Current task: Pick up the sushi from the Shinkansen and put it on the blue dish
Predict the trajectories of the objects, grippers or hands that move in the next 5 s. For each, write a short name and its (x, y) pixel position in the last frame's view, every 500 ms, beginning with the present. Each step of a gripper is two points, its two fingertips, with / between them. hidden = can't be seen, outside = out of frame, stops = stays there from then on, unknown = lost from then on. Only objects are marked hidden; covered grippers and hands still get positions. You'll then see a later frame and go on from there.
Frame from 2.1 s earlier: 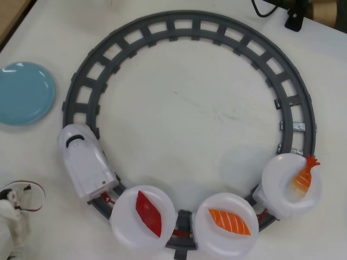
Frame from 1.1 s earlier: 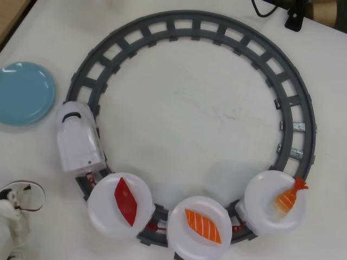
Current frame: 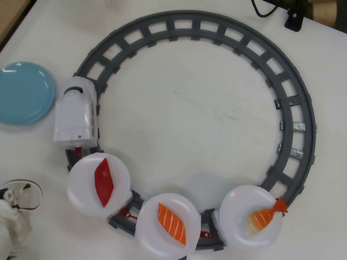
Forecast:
shrimp sushi: (265, 217) (253, 223) (240, 228) (226, 231) (211, 234) (197, 234) (183, 233) (170, 230) (157, 227) (144, 224) (128, 217)
white toy Shinkansen engine: (76, 112) (77, 102) (79, 92) (82, 83) (87, 73) (92, 65) (98, 57) (106, 50) (113, 43) (121, 36) (131, 31)
red tuna sushi: (104, 182) (96, 173) (89, 162) (84, 151) (80, 140) (78, 129) (77, 117) (77, 105) (78, 94) (80, 83) (84, 73)
striped salmon sushi: (172, 224) (159, 220) (146, 215) (134, 209) (123, 203) (112, 194) (103, 185) (95, 174) (88, 163) (82, 152) (79, 142)
train car with white plate: (99, 185) (91, 175) (85, 165) (80, 154) (76, 142) (74, 131) (73, 120) (73, 108) (74, 96) (77, 85) (81, 75)
train car with white plate: (168, 226) (155, 222) (143, 218) (132, 212) (120, 205) (110, 197) (101, 187) (93, 176) (86, 165) (80, 155) (76, 144)
train car with white plate: (250, 218) (238, 222) (226, 226) (212, 228) (198, 229) (184, 229) (171, 227) (159, 223) (147, 219) (135, 214) (123, 207)
white robot gripper: (28, 183)/(30, 187) (14, 166)/(16, 169) (5, 156)/(8, 160) (10, 146)/(12, 154) (36, 145)/(35, 160) (67, 157)/(61, 182) (99, 178)/(86, 205) (118, 192)/(104, 218) (134, 203)/(119, 228) (140, 210)/(128, 231) (130, 207)/(119, 222)

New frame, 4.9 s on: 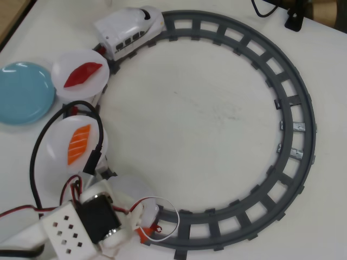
shrimp sushi: (132, 224) (112, 190) (84, 140) (35, 101) (15, 90) (18, 96) stops
white toy Shinkansen engine: (128, 32) (139, 27) (149, 22) (160, 18) (171, 16) (183, 15) (195, 15) (205, 16) (216, 18) (226, 21) (237, 25)
red tuna sushi: (83, 75) (87, 64) (93, 54) (99, 45) (107, 36) (115, 29) (125, 22) (134, 16) (145, 12) (155, 9) (166, 6)
striped salmon sushi: (79, 144) (76, 132) (74, 119) (74, 108) (75, 95) (78, 82) (81, 71) (86, 60) (92, 50) (99, 41) (107, 33)
train car with white plate: (80, 77) (86, 67) (92, 58) (100, 49) (108, 41) (117, 33) (126, 27) (136, 21) (147, 16) (157, 13) (168, 11)
train car with white plate: (77, 147) (74, 135) (73, 123) (73, 112) (74, 99) (76, 87) (81, 76) (87, 66) (93, 56) (101, 47) (109, 40)
train car with white plate: (125, 209) (114, 200) (103, 191) (95, 180) (87, 169) (81, 157) (76, 145) (74, 133) (73, 121) (73, 109) (74, 97)
white robot gripper: (135, 213)/(124, 229) (108, 180)/(101, 196) (79, 131)/(73, 148) (28, 93)/(26, 110) (6, 83)/(9, 100) (9, 89)/(12, 106) (8, 86)/(14, 109) (0, 87)/(3, 111) (9, 107)/(16, 128) (12, 147)/(16, 154) (27, 178)/(28, 183)

